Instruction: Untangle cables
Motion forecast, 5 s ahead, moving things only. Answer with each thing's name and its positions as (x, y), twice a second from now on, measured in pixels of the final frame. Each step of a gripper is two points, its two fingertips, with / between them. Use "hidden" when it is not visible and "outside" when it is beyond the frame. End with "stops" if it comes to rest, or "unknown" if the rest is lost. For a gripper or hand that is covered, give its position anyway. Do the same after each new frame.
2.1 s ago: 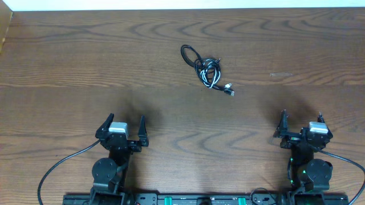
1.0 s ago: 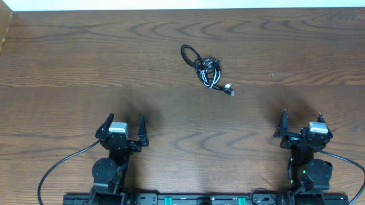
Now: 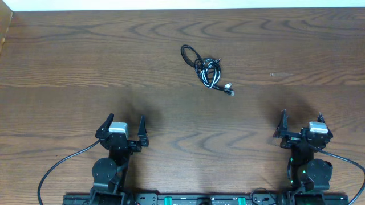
robot's left gripper: (114, 115)/(143, 118) (114, 115)/(143, 118) (114, 115)/(143, 118) (114, 116)/(143, 118) (114, 119)/(142, 119) (117, 120)/(144, 120) (120, 119)/(146, 119) (126, 120)/(151, 122) (130, 121)/(154, 123) stops

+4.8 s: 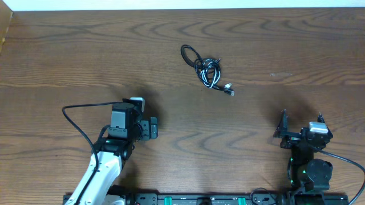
robot's left gripper: (132, 120)/(156, 122) (134, 121)/(158, 123) (133, 100)/(159, 105) (153, 93)/(177, 101) (172, 85)/(195, 93) (174, 85)/(196, 93) (174, 84)/(196, 92) (174, 84)/(196, 92) (174, 84)/(196, 92) (174, 82)/(197, 87) (177, 80)/(200, 85)

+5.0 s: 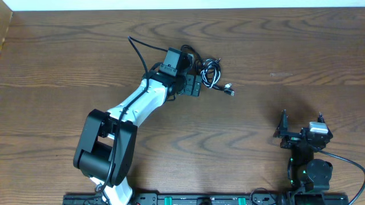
black cable: (205, 69) (205, 69) (205, 69) (205, 69) (205, 69) (206, 68) (206, 68) (202, 79) (201, 87) (202, 91) (202, 95)
white cable: (211, 76) (211, 76) (211, 76) (211, 76) (211, 75) (211, 74) (211, 75) (205, 79) (203, 85) (204, 91) (205, 97)
robot's left gripper: (177, 80)/(200, 85) (181, 68)/(204, 73) (183, 70)/(206, 73) (187, 70)/(205, 72) (188, 70)/(205, 72) (195, 68)/(203, 69) (199, 68)/(200, 68) (202, 66)/(202, 66) (197, 72)/(198, 73) (198, 84)/(199, 85) (198, 93)/(199, 94)

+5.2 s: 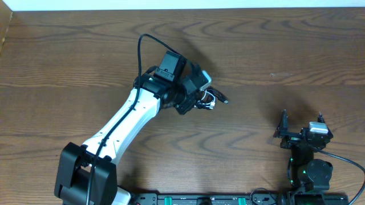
black cable: (202, 96) (202, 97) (197, 96) (188, 95) (182, 93) (184, 93) (184, 90) (178, 78) (163, 77) (155, 61) (164, 67)
white cable: (205, 99) (206, 101) (202, 96) (201, 95) (201, 94) (201, 94) (200, 91) (191, 79) (168, 84) (155, 63) (169, 76)
robot's left gripper: (196, 99)/(196, 100) (194, 105)/(194, 106) (182, 73)/(194, 86) (132, 71)/(152, 74) (119, 80)/(145, 83) (151, 83)/(170, 97) (160, 89)/(168, 102) (159, 49)/(160, 49) (139, 33)/(140, 34) (139, 29)/(140, 30) (146, 29)/(147, 30)
robot's right gripper: (284, 112)/(317, 116) (284, 112)/(317, 116) (284, 112)/(317, 116) (284, 112)/(317, 116) (281, 112)/(313, 115) (281, 112)/(313, 115) (281, 112)/(313, 115) (281, 112)/(313, 115) (271, 111)/(302, 108) (255, 103)/(282, 90) (233, 102)/(242, 82)

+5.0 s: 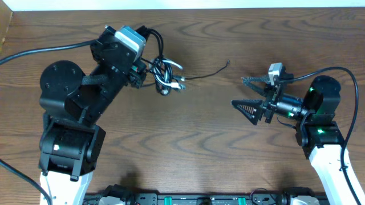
black cable: (164, 67) (174, 54) (189, 45) (203, 45) (188, 46) (186, 54) (206, 66) (214, 84) (193, 74) (161, 54) (143, 50)
white cable: (169, 76) (181, 60) (195, 48) (208, 46) (190, 49) (190, 59) (214, 73) (219, 93) (196, 90) (161, 61) (138, 47)
robot's left gripper: (146, 29)/(147, 30) (157, 3)/(158, 4) (180, 11)/(181, 12) (194, 17)/(195, 18) (185, 10)/(186, 11) (133, 27)/(134, 28) (196, 75)/(197, 76) (224, 97)/(224, 99) (201, 32)/(202, 34) outside outside
robot's right gripper: (233, 102)/(242, 82) (196, 110)/(209, 81) (172, 94)/(187, 62) (170, 94)/(183, 63) (178, 76)/(178, 76) (200, 61)/(200, 61) (230, 39)/(230, 39) (225, 44)/(225, 44) (194, 74)/(194, 74) (190, 83)/(190, 83) (185, 100)/(185, 100)

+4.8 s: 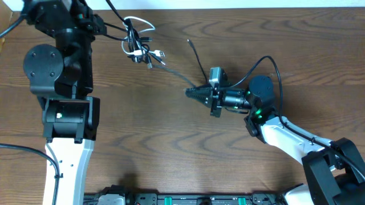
black cable: (143, 46) (143, 57) (141, 64) (125, 63) (105, 58) (139, 62) (159, 69) (170, 79) (179, 90) (191, 88) (207, 76)
white cable: (139, 41) (136, 56) (129, 64) (116, 63) (97, 63) (144, 72) (169, 81) (181, 95) (189, 111) (200, 106) (211, 93)
robot's left gripper: outside (56, 5)/(58, 4) (44, 36)/(45, 36) (49, 39)/(50, 39) (87, 27)/(89, 27) (121, 32)/(122, 33) (149, 41)/(149, 42) (166, 63)/(167, 64) (183, 70)/(183, 71) (196, 71)/(196, 73) (185, 46)/(190, 75)
robot's right gripper: (186, 94)/(186, 94) (198, 86)/(198, 86) (233, 61)/(233, 61) (254, 58)/(260, 45) (244, 62)/(250, 49) (208, 85)/(213, 66) (192, 101)/(196, 73) (204, 89)/(212, 59) (194, 106)/(195, 80) (190, 102)/(190, 102) (227, 66)/(227, 66)

